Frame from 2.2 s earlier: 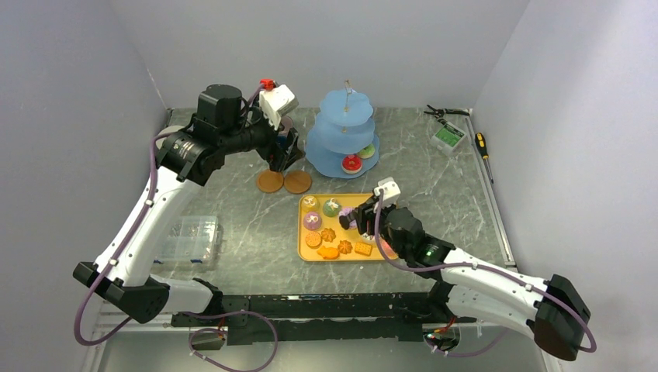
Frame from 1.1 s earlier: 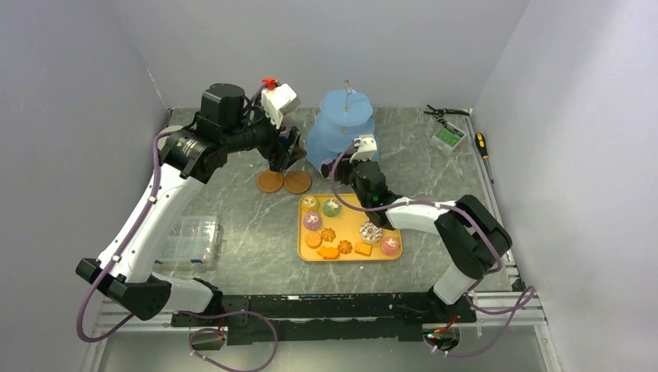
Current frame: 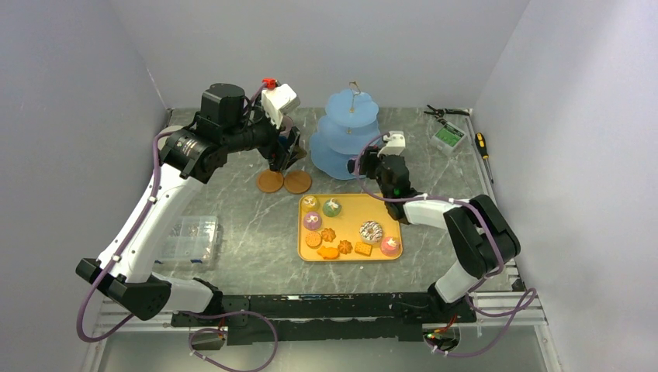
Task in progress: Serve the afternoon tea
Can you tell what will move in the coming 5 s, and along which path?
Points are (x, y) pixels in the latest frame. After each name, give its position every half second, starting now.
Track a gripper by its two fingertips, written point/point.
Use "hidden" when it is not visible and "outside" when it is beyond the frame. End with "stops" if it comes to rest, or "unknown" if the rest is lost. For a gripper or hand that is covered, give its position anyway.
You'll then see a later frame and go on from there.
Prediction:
white chocolate-drizzled donut: (371, 231) (371, 231) (371, 231) (371, 231) (371, 231) (368, 233) (363, 213) (339, 184) (331, 166) stops
black-tipped serving tongs: (367, 163) (370, 161) (373, 194) (379, 206) (383, 217) (381, 220) (376, 205) (353, 180) (344, 167) stops
robot's right gripper: (362, 156)/(378, 156) (364, 154)/(384, 153) (370, 187)/(391, 185) (380, 210)/(400, 207) (376, 216)/(396, 212) (373, 219)/(390, 215) (371, 203)/(387, 200) (339, 174)/(354, 170) (335, 157)/(350, 156) (338, 158)/(352, 157) (337, 156)/(357, 157)

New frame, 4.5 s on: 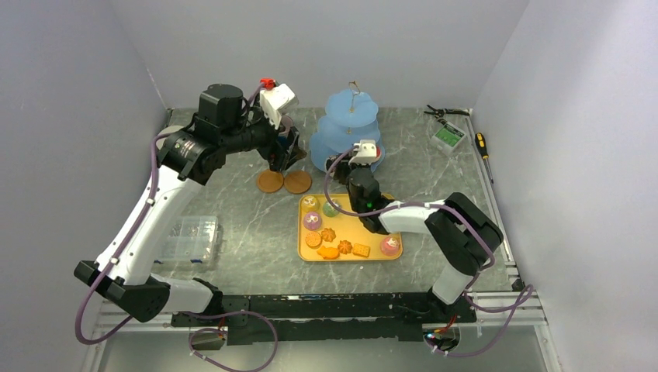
green cupcake: (331, 208) (331, 208) (331, 208) (331, 208) (330, 208) (330, 207) (335, 199) (342, 198) stops
black-tipped serving tongs: (345, 165) (345, 165) (347, 170) (346, 193) (344, 203) (344, 201) (352, 196) (360, 195) stops
robot's left gripper: (286, 129)/(306, 153) (287, 131)/(306, 154) (287, 131)/(306, 155) (287, 133)/(307, 154) (271, 134)/(295, 149) (272, 137)/(295, 152) (306, 116)/(323, 131) (334, 97)/(344, 112) (344, 95)/(348, 109) (357, 89)/(359, 106) (356, 88)/(359, 98)
robot's right gripper: (338, 157)/(353, 157) (336, 157)/(356, 157) (341, 162)/(360, 161) (340, 191)/(359, 186) (332, 201)/(349, 195) (334, 198)/(348, 193) (346, 191)/(360, 187) (355, 190)/(368, 186) stops

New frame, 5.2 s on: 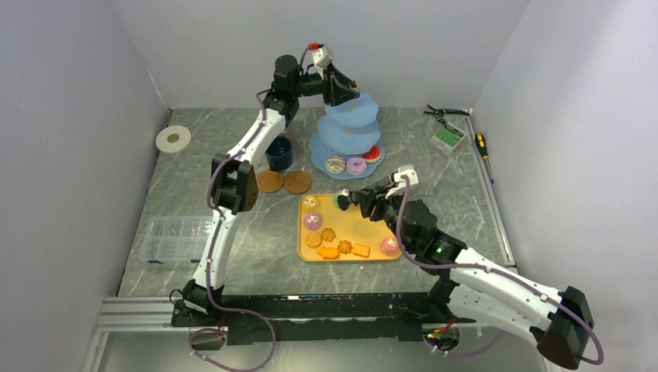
blue three-tier cake stand: (347, 136) (351, 138) (355, 140) stops
white chocolate-drizzled donut: (335, 164) (350, 164) (365, 164) (378, 163) (379, 162) (378, 162) hidden hidden hidden hidden hidden
green cupcake: (342, 199) (348, 195) (354, 192) (361, 188) (372, 183) (371, 181) (370, 178) stops
black-tipped serving tongs: (364, 195) (369, 192) (373, 189) (378, 185) (386, 178) (382, 175) (381, 168) (379, 161) (374, 158) (349, 168) (324, 179)
robot's left gripper: (357, 86)/(360, 95) (360, 90)/(361, 93) (362, 97)/(363, 99) (367, 100)/(367, 101) (367, 101)/(369, 104) (354, 80)/(371, 96) (329, 77)/(353, 98) (274, 78)/(300, 95) (252, 85)/(279, 101) (236, 110)/(264, 121) (230, 118)/(257, 126)
robot's right gripper: (358, 191)/(370, 187) (358, 190)/(370, 187) (362, 188)/(375, 185) (374, 179)/(388, 177) (379, 173)/(393, 173) (376, 167)/(388, 166) (373, 162)/(386, 161) (370, 160)/(385, 159) (366, 159)/(384, 157) (326, 191)/(343, 184) (303, 187)/(320, 178)

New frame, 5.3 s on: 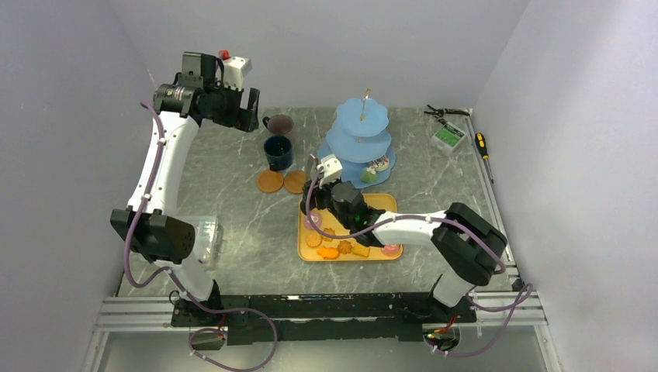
yellow cupcake: (309, 203) (309, 189) (308, 181) (306, 176) (304, 173) hidden hidden hidden (334, 161) stops
black-tipped serving tongs: (309, 185) (315, 170) (319, 165) (322, 165) (325, 164) (328, 164) (331, 164) (333, 164) (335, 168) (335, 175) (328, 184)
robot's left gripper: (231, 117)/(258, 125) (230, 114)/(258, 122) (269, 118)/(292, 130) (300, 114)/(322, 131) (318, 123)/(338, 143) (309, 110)/(331, 130) (279, 93)/(305, 111) (275, 99)/(300, 116) (277, 103)/(302, 120) (277, 105)/(302, 122) (286, 121)/(307, 140)
robot's right gripper: (303, 187)/(319, 179) (306, 179)/(316, 173) (316, 154)/(326, 148) (316, 160)/(326, 154) (316, 163)/(327, 157) (330, 158)/(341, 153) (331, 161)/(342, 158) (329, 155)/(341, 152) (329, 158)/(346, 156) (336, 158)/(354, 155) (329, 177)/(343, 169)

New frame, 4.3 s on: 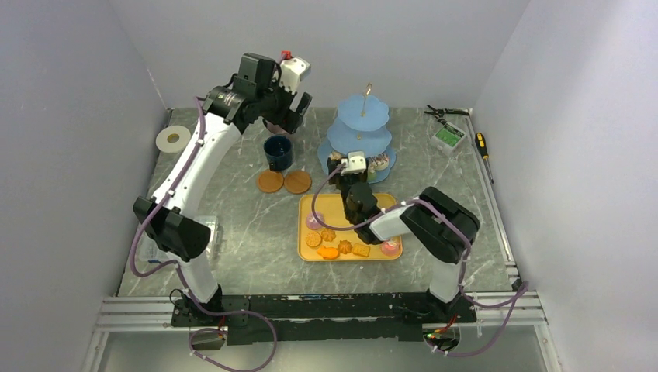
purple cupcake: (315, 221) (315, 221) (315, 221) (315, 221) (315, 221) (315, 221) (315, 221) (318, 213) (340, 182) (349, 171) (348, 170)
black-tipped serving tongs: (338, 172) (331, 181) (320, 189) (311, 185) (317, 190) (327, 198) (325, 205) (327, 204) (348, 179) (356, 170) (357, 170)
robot's left gripper: (277, 106)/(302, 123) (280, 114)/(303, 132) (308, 132)/(327, 154) (313, 139)/(332, 163) (305, 131)/(326, 155) (265, 121)/(292, 138) (253, 117)/(281, 131) stops
robot's right gripper: (333, 159)/(351, 157) (336, 168)/(352, 162) (313, 188)/(324, 178) (302, 183)/(313, 173) (308, 189)/(319, 179) (319, 199)/(331, 188) (315, 209)/(327, 198) (316, 209)/(324, 201) (343, 170)/(354, 165) (347, 166)/(358, 162) (347, 164)/(362, 160)

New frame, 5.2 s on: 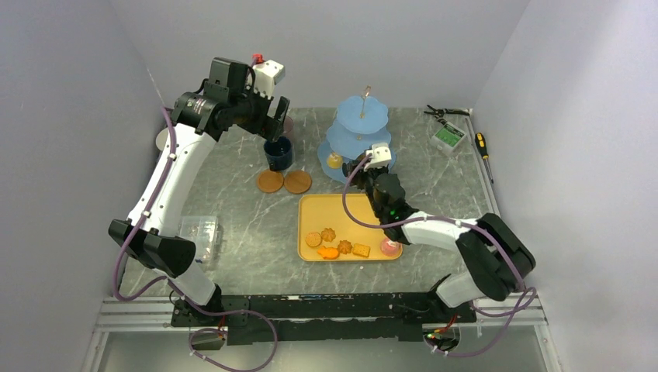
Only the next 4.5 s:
pink cupcake: (390, 246) (390, 246) (390, 246) (390, 246) (390, 246) (389, 247) (385, 233) (383, 182) (389, 146) (385, 139)
black-tipped serving tongs: (359, 170) (362, 171) (373, 195) (391, 215) (396, 216) (393, 219) (389, 209) (392, 165) (399, 131) (397, 124)
robot's left gripper: (257, 117)/(283, 131) (258, 115)/(285, 130) (268, 154)/(289, 170) (270, 150)/(291, 166) (272, 145)/(292, 162) (272, 139)/(292, 156) (271, 137)/(291, 155) stops
robot's right gripper: (350, 161)/(367, 157) (351, 165)/(367, 161) (366, 191)/(383, 188) (387, 214)/(405, 213) (391, 216)/(409, 217) (387, 221)/(405, 221) (389, 220)/(400, 219) (391, 155)/(404, 155) (398, 124)/(410, 125) (392, 116)/(402, 117)

